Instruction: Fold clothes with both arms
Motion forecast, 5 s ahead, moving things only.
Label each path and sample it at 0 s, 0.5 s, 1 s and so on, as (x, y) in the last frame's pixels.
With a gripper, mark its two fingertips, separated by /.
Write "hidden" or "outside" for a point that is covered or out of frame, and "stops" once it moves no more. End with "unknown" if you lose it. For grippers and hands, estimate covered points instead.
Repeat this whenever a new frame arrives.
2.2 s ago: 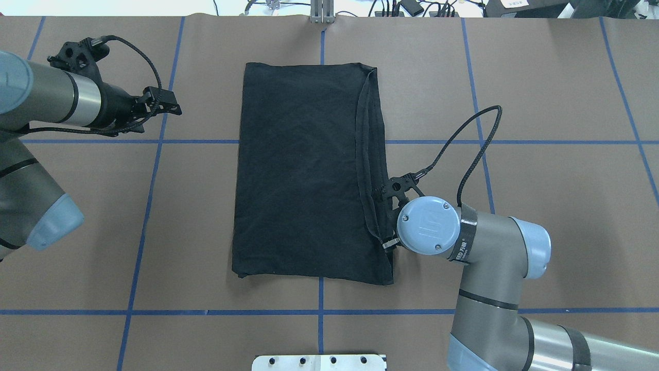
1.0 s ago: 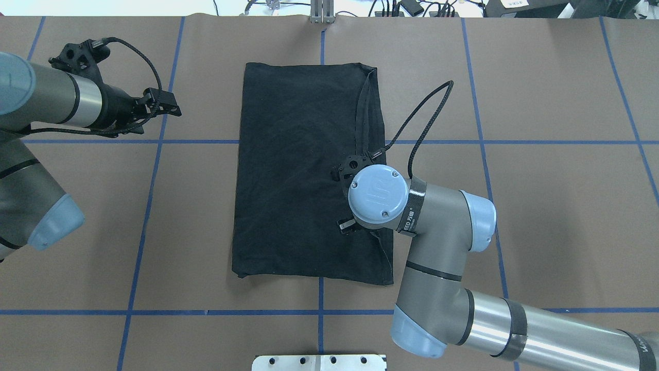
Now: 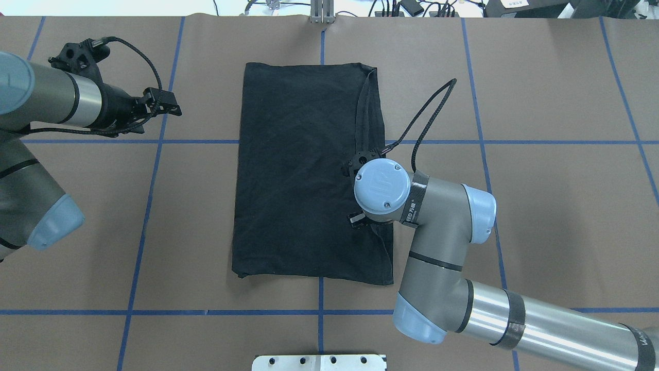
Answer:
robot's right gripper: (368, 221)/(396, 209) (384, 215)/(411, 203) (405, 208)/(432, 196) (392, 204)/(420, 191) (372, 213)/(399, 198) (371, 212)/(398, 197) (378, 203)/(404, 189) (384, 196)/(410, 182) (373, 200)/(400, 185) (367, 211)/(392, 196) (372, 212)/(395, 198)

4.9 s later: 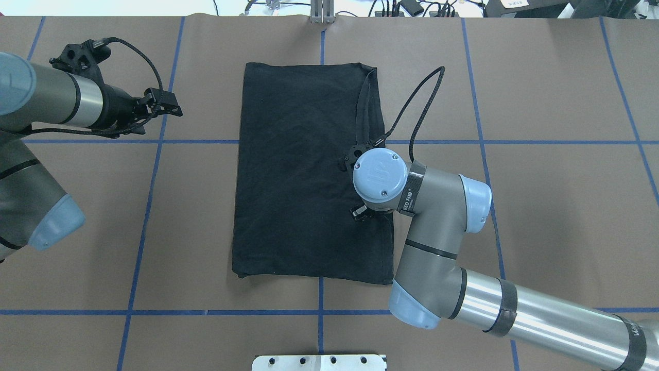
robot's right gripper: (371, 212)/(394, 198) (378, 205)/(401, 191) (387, 196)/(410, 183) (399, 200)/(422, 186) (407, 202)/(432, 188) (380, 177)/(407, 163) (358, 152)/(385, 140) (353, 148)/(379, 137) (361, 149)/(386, 139) (375, 144)/(400, 133) (390, 143)/(416, 131)

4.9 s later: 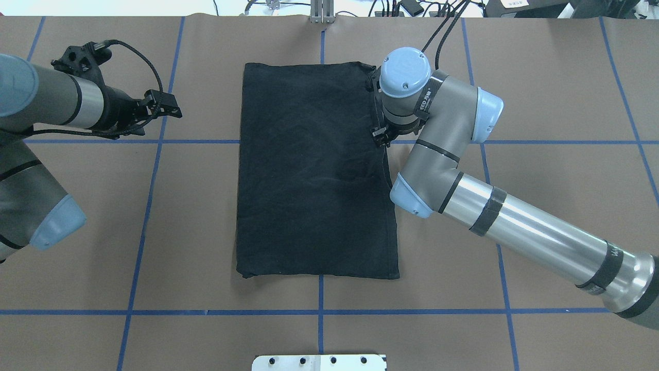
robot's left gripper: (145, 130)/(179, 114) (145, 130)/(179, 114) (147, 128)/(182, 113) (149, 124)/(185, 110) (151, 121)/(186, 106) stops
robot's right gripper: (388, 144)/(414, 133) (388, 139)/(418, 127) (376, 149)/(412, 137) (374, 168)/(409, 157) (382, 183)/(418, 174) (388, 186)/(424, 178) (385, 179)/(421, 171) (377, 175)/(413, 167) (377, 171)/(412, 162) (383, 171)/(417, 162) (385, 166)/(420, 158)

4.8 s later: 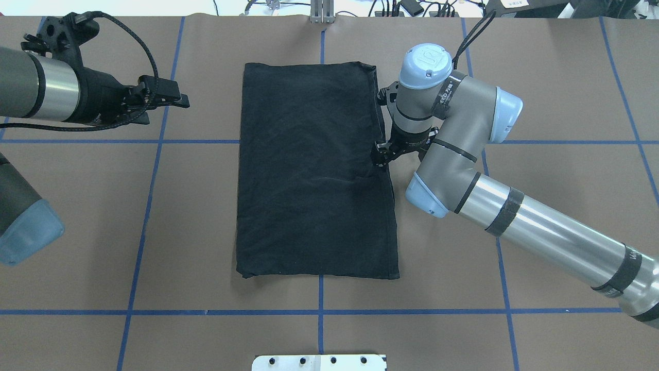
robot's left gripper: (150, 118)/(186, 103) (150, 121)/(187, 106) (155, 136)/(191, 119) (185, 169)/(218, 147) (208, 198)/(238, 176) (222, 235)/(252, 216) (230, 266)/(261, 249) (233, 277)/(264, 260) (239, 277)/(264, 264) (255, 271)/(259, 269) (246, 276)/(247, 275)
robot's right gripper: (385, 169)/(419, 161) (384, 164)/(420, 157) (367, 160)/(407, 161) (349, 156)/(391, 166) (337, 170)/(379, 182) (340, 174)/(382, 186) (341, 175)/(382, 186) (342, 175)/(383, 186) (344, 175)/(385, 187) (345, 175)/(386, 187) (349, 181)/(390, 193)

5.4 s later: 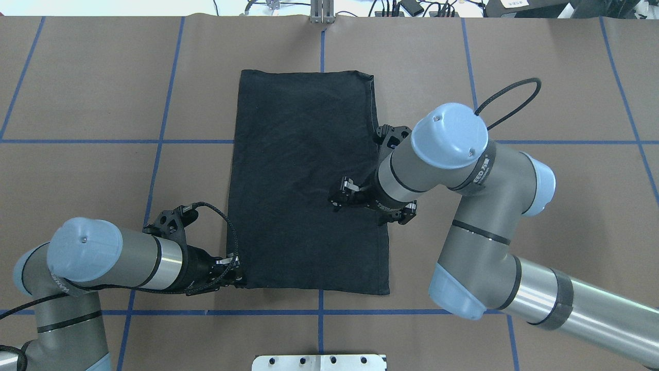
robot's right gripper: (338, 207)/(378, 219) (344, 233)/(383, 245) (352, 244)/(390, 256) (353, 265)/(391, 276) (352, 274)/(389, 284) (354, 273)/(392, 284) (355, 273)/(391, 283) (357, 274)/(388, 283) (362, 276)/(382, 281) (367, 275)/(373, 277) (368, 271)/(368, 271)

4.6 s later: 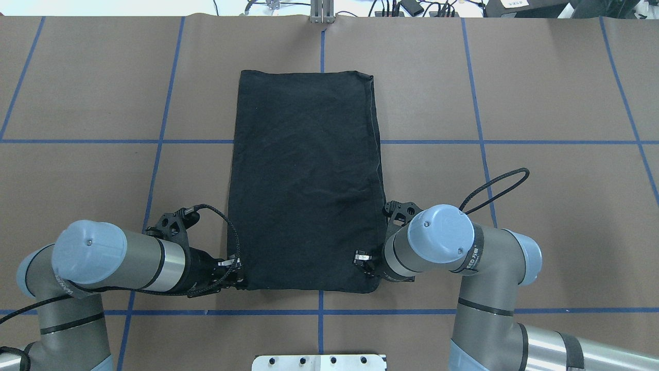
black folded garment: (307, 184) (307, 184) (308, 196) (311, 217) (312, 227) (312, 207) (313, 190) (313, 175) (313, 169) (312, 165) (310, 160)
robot's left gripper: (245, 282)/(246, 281) (247, 281)/(248, 280) (248, 285)/(249, 284) (249, 308)/(250, 308) (246, 324)/(247, 323) (249, 272)/(250, 271) (263, 191)/(264, 190) (252, 149)/(253, 148) (243, 138)/(244, 137) (248, 125)/(249, 124) (249, 114)/(250, 114)
robot's right gripper: (370, 275)/(370, 275) (367, 270)/(367, 271) (370, 289)/(370, 289) (378, 319)/(378, 319) (380, 322)/(381, 323) (377, 251)/(378, 252) (371, 190)/(372, 190) (372, 142)/(373, 143) (374, 119)/(375, 119) (377, 113)/(377, 114) (375, 112)/(375, 113)

